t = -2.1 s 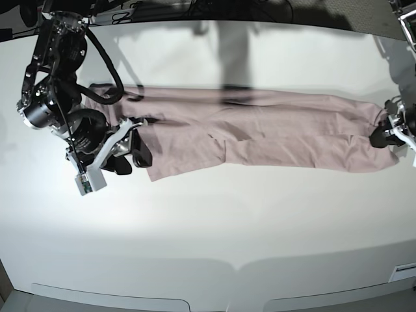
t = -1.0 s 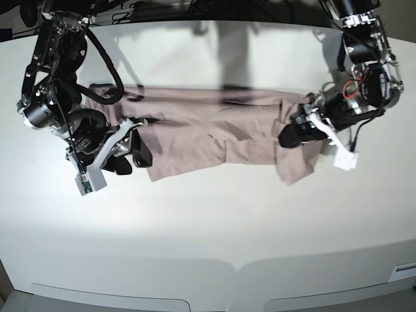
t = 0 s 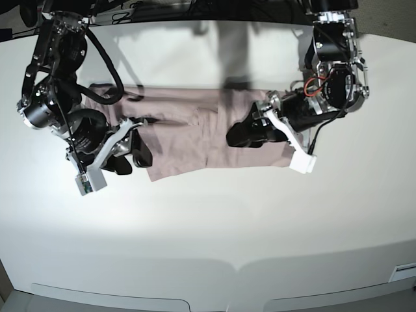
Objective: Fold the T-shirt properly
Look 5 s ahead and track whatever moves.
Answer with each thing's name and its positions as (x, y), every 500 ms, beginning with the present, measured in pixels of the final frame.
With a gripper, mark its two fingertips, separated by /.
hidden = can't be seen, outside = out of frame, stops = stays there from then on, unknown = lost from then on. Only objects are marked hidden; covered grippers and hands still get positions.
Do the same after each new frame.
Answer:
pink T-shirt: (199, 129) (199, 129) (200, 129) (205, 130) (209, 131) (215, 132) (225, 132) stops
robot's left gripper: (240, 141)/(228, 138) (265, 139)/(250, 134) (274, 126)/(259, 121) (277, 133)/(262, 128) (284, 127)/(269, 122) (324, 127)/(309, 123) (326, 125)/(312, 121) (330, 150)/(315, 145) (325, 188)/(307, 180) stops
robot's right gripper: (149, 165)/(132, 175) (149, 165)/(132, 175) (149, 165)/(132, 175) (149, 165)/(132, 175) (149, 166)/(132, 175) (149, 166)/(132, 175) (148, 166)/(131, 175) (146, 165)/(129, 174) (113, 141)/(96, 145) (121, 117)/(100, 120) (136, 116)/(120, 116)

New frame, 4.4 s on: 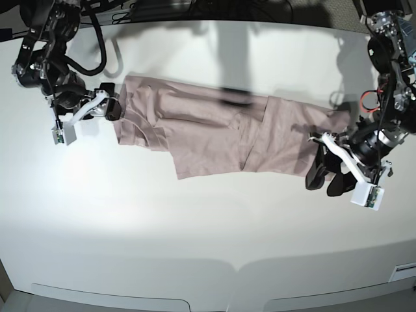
pink T-shirt: (227, 133) (228, 133) (228, 133) (228, 134) (222, 140) (229, 146) (246, 152) (259, 153) (271, 151) (276, 148) (278, 145)
robot's left gripper: (322, 188)/(304, 180) (322, 187)/(304, 178) (322, 185)/(304, 176) (318, 150)/(301, 142) (293, 147)/(277, 141) (278, 139)/(263, 134) (293, 171)/(276, 164) (373, 185)/(355, 181) (375, 186)/(358, 181) (372, 186)/(354, 182) (371, 186)/(354, 182)
robot's right gripper: (117, 122)/(95, 126) (135, 116)/(117, 117) (160, 125)/(144, 128) (159, 128)/(155, 129) (149, 138)/(147, 138) (133, 170)/(132, 170) (184, 187)/(182, 187) (257, 178)/(255, 179) (295, 156)/(294, 157) (311, 141)/(310, 142) (330, 118)/(323, 128)

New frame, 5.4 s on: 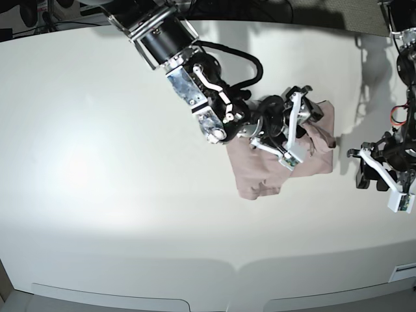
robot's left gripper: (371, 185)/(354, 181) (370, 185)/(353, 180) (370, 185)/(353, 180) (303, 153)/(287, 148) (273, 140)/(258, 134) (261, 94)/(245, 86) (267, 104)/(251, 96) (267, 114)/(251, 106) (276, 120)/(260, 113) (284, 121)/(268, 114) (286, 119)/(270, 113)
robot's right gripper: (335, 115)/(323, 132) (340, 94)/(329, 110) (340, 130)/(329, 147) (300, 156)/(287, 172) (284, 156)/(271, 170) (299, 198)/(284, 212) (296, 193)/(281, 207) (268, 192)/(253, 205) (265, 177)/(250, 189) (267, 164)/(253, 177) (259, 149)/(245, 161)

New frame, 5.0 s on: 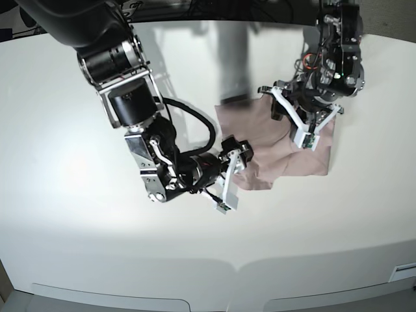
pink T-shirt: (274, 138) (277, 132) (279, 126) (282, 121) (282, 124) (283, 126) stops
robot's left gripper: (286, 119)/(270, 113) (293, 134)/(277, 128) (311, 137)/(296, 130) (318, 137)/(303, 130) (313, 152)/(298, 145) (321, 189)/(305, 182) (356, 178)/(338, 172) (388, 108)/(370, 103) (387, 31)/(370, 26) outside outside
robot's right gripper: (259, 149)/(245, 161) (246, 135)/(233, 148) (263, 90)/(253, 107) (264, 76)/(255, 95) (274, 96)/(263, 119) (224, 174)/(206, 191) (178, 158)/(160, 173) (137, 103)/(117, 119) (118, 21)/(97, 35) outside outside

